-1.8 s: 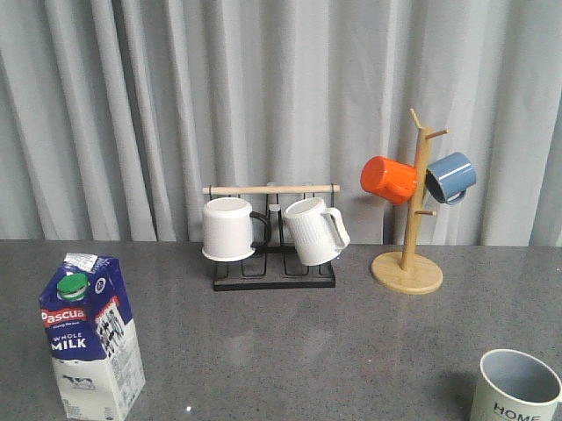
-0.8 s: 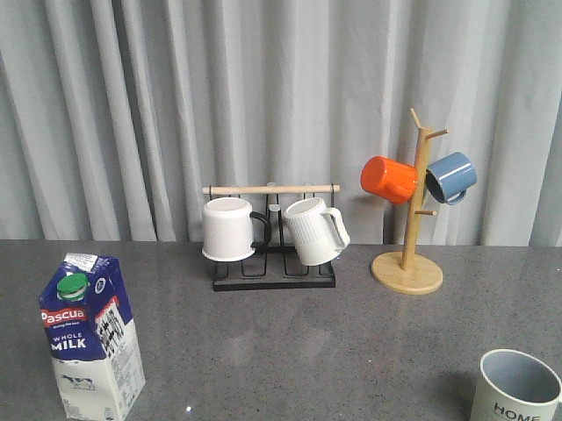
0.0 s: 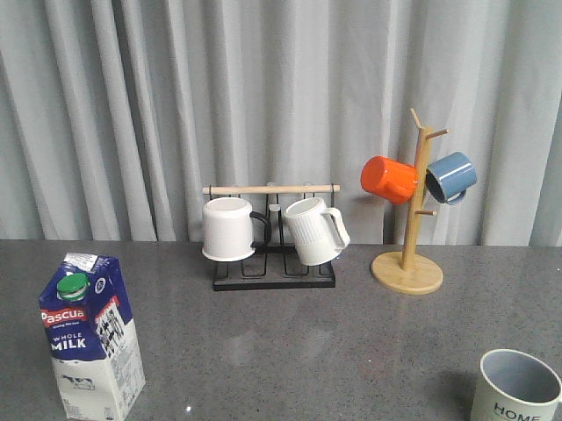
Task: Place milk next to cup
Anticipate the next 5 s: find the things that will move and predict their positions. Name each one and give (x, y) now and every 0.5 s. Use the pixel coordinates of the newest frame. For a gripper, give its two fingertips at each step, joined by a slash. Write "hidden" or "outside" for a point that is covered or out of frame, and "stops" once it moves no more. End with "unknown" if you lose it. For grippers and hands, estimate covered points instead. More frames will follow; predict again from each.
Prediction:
white HOME mug: (518, 402) (518, 402) (518, 402) (517, 401) (514, 398) (495, 378) (408, 350) (343, 350) (324, 363) (316, 363) (313, 361)
robot's right gripper: outside outside outside outside outside (542, 412)/(546, 412) (445, 326)/(447, 326) (361, 349)/(363, 349) (352, 357)/(365, 353) (344, 339)/(365, 334) (374, 379)/(395, 372)

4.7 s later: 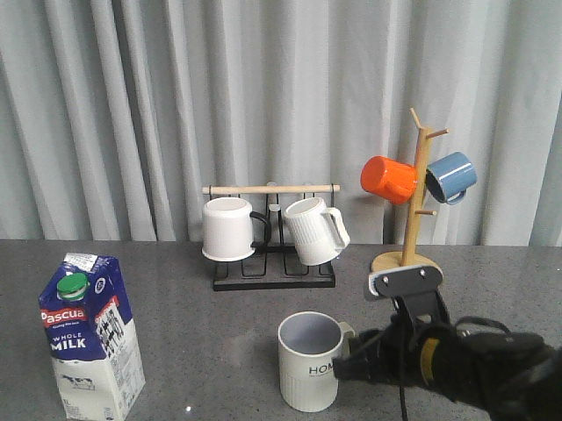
blue and white milk carton: (93, 339) (93, 339) (93, 339) (93, 339) (93, 339) (93, 339) (93, 339) (90, 337) (138, 288) (207, 275) (218, 336)
robot's left gripper: outside outside outside outside (23, 256)/(65, 255) (50, 272)/(88, 270) (49, 275)/(87, 275) (68, 315)/(103, 315) (113, 270)/(136, 266) (187, 252)/(210, 253) (206, 311)/(229, 314)
robot's right gripper: (352, 347)/(373, 342) (421, 394)/(428, 390) outside outside stops

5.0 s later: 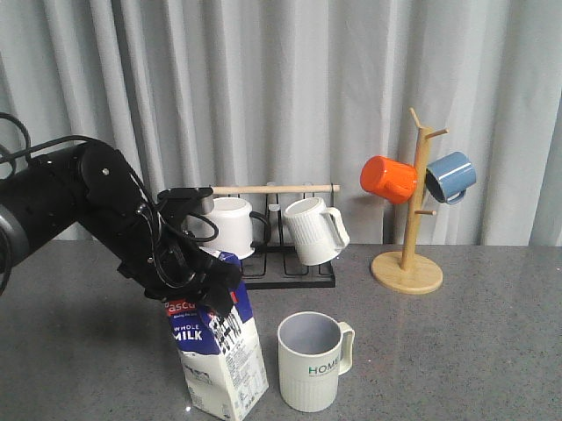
robot's left gripper: (206, 311)/(229, 314) (208, 312)/(231, 315) (190, 269)/(231, 274) (132, 193)/(142, 194) (34, 311)/(34, 311) outside outside outside outside outside outside

